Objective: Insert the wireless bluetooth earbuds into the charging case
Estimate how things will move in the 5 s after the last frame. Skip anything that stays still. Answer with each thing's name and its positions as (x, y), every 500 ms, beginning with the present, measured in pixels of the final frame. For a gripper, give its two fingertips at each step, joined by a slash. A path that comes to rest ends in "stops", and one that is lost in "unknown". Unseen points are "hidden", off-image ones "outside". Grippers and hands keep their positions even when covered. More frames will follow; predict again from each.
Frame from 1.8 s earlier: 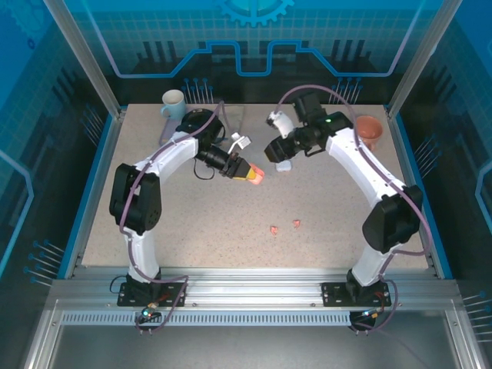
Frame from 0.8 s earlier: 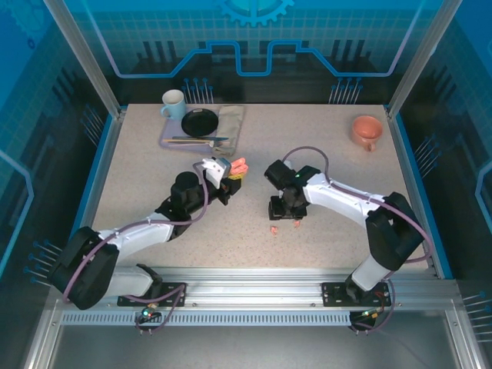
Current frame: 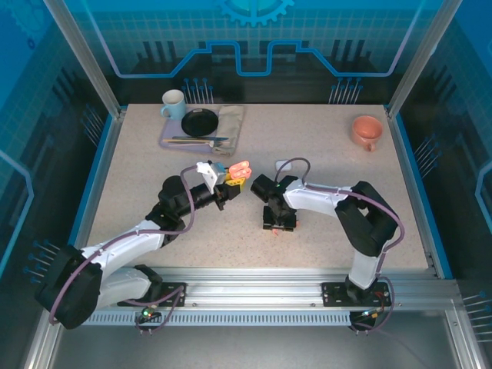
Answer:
pink charging case: (240, 171) (240, 171) (240, 172) (240, 173) (240, 174) (245, 172) (251, 168) (254, 162) (256, 155) (258, 153) (259, 152)
pink earbud: (274, 230) (275, 231) (276, 231) (276, 229) (284, 213) hidden hidden hidden hidden hidden hidden
robot's left gripper: (241, 174)/(244, 179) (241, 174)/(244, 179) (241, 175)/(244, 180) (241, 176)/(244, 181) (241, 176)/(245, 181) (245, 176)/(248, 180) (252, 172)/(255, 176) (255, 164)/(259, 168) (260, 155)/(263, 159) stops
robot's right gripper: (271, 228)/(283, 229) (272, 228)/(282, 229) (272, 228)/(280, 229) (273, 228)/(279, 228) (281, 208)/(287, 209) (289, 185)/(294, 187) (280, 152)/(286, 154) (262, 143)/(268, 144) (257, 144)/(262, 145) stops

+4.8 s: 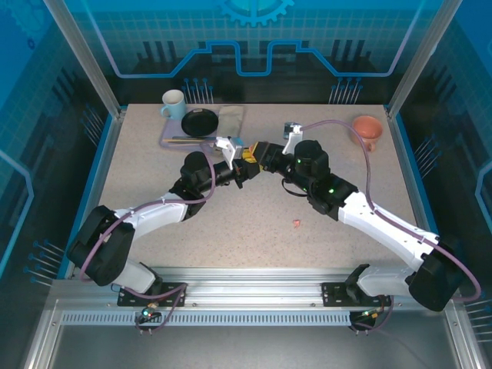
pink charging case: (258, 152) (259, 152) (259, 152) (260, 151) (260, 151) (260, 151) (260, 151) (260, 152) (259, 152) (252, 160) (245, 165)
pink earbud: hidden hidden hidden hidden hidden hidden hidden hidden (265, 153) (258, 161) (251, 166)
robot's left gripper: (261, 154)/(264, 159) (261, 156)/(264, 160) (262, 156)/(265, 160) (262, 157)/(265, 161) (262, 156)/(265, 160) (262, 156)/(265, 160) (262, 156)/(265, 160) (262, 156)/(265, 160) (261, 155)/(264, 159) (253, 165)/(256, 170) (246, 168)/(249, 173)
robot's right gripper: (256, 145)/(261, 146) (255, 147)/(260, 148) (257, 150)/(261, 151) (255, 151)/(262, 153) (261, 152)/(273, 155) (251, 154)/(262, 157) (248, 160)/(260, 162) (247, 152)/(259, 155) (263, 148)/(275, 151) (300, 198)/(314, 203) (298, 219)/(311, 221)

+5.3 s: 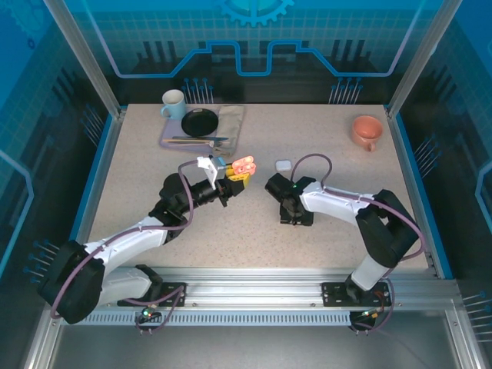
pink charging case: (244, 166) (244, 166) (244, 167) (245, 166) (245, 166) (246, 167) (246, 167) (250, 165) (256, 161) (261, 156) (262, 155)
pink earbud: (250, 168) (250, 168) (251, 168) (251, 168) (251, 168) (252, 168) (252, 168) (256, 167) (263, 162) hidden hidden
robot's left gripper: (245, 170)/(248, 174) (245, 169)/(248, 174) (246, 170)/(249, 175) (246, 170)/(249, 175) (246, 169)/(250, 174) (247, 170)/(250, 175) (247, 170)/(250, 175) (249, 169)/(252, 174) (258, 166)/(261, 170) (263, 160)/(266, 164) (263, 158)/(266, 163)
robot's right gripper: (290, 219)/(303, 220) (290, 221)/(301, 222) (291, 222)/(302, 223) (291, 222)/(301, 223) (292, 221)/(300, 222) (294, 220)/(302, 221) (299, 218)/(305, 219) (297, 178)/(304, 179) (289, 141)/(296, 141) (268, 145)/(275, 143) (268, 145)/(274, 143)

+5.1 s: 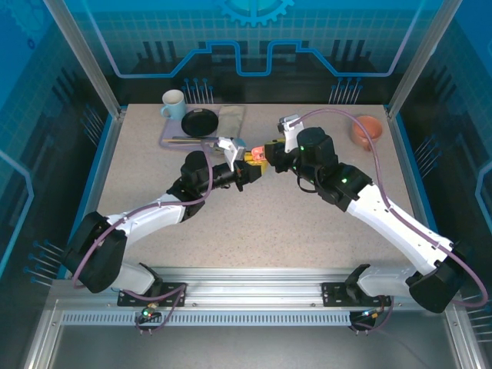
pink charging case: (262, 155) (263, 155) (263, 155) (263, 155) (263, 155) (263, 155) (262, 155) (267, 162) (270, 164) stops
pink earbud: hidden hidden hidden hidden hidden hidden (258, 157) (262, 163) (265, 164) hidden hidden
robot's left gripper: (264, 159)/(267, 163) (264, 159)/(267, 163) (264, 159)/(267, 163) (264, 160)/(267, 164) (264, 160)/(267, 164) (264, 159)/(267, 164) (264, 159)/(267, 163) (267, 163)/(269, 168) (271, 166)/(273, 171) (273, 167)/(274, 172) (272, 164)/(274, 168)
robot's right gripper: (268, 145)/(274, 143) (269, 147)/(274, 146) (268, 148)/(273, 146) (266, 152)/(272, 149) (263, 153)/(272, 148) (259, 154)/(272, 147) (265, 148)/(280, 142) (282, 129)/(299, 129) (265, 141)/(278, 141) (258, 151)/(268, 150) (273, 157)/(285, 156)

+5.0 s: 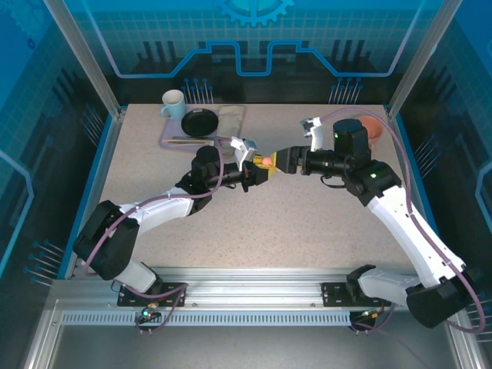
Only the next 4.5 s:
pink charging case: (271, 163) (266, 171) (262, 186) (258, 188) (253, 190) (249, 191) stops
robot's left gripper: (272, 164)/(274, 168) (265, 173)/(268, 175) (261, 188)/(265, 188) (256, 192)/(261, 191) (253, 191)/(258, 191) (238, 195)/(253, 193) (218, 191)/(243, 187) (195, 166)/(223, 162) (175, 161)/(204, 164) (157, 173)/(186, 174)
robot's right gripper: (273, 157)/(284, 156) (301, 171)/(316, 177) (306, 175)/(322, 182) (309, 177)/(324, 184) (311, 176)/(327, 183) (313, 175)/(329, 182) (316, 171)/(335, 180) (323, 163)/(349, 173) (342, 162)/(372, 169) (335, 176)/(363, 179)

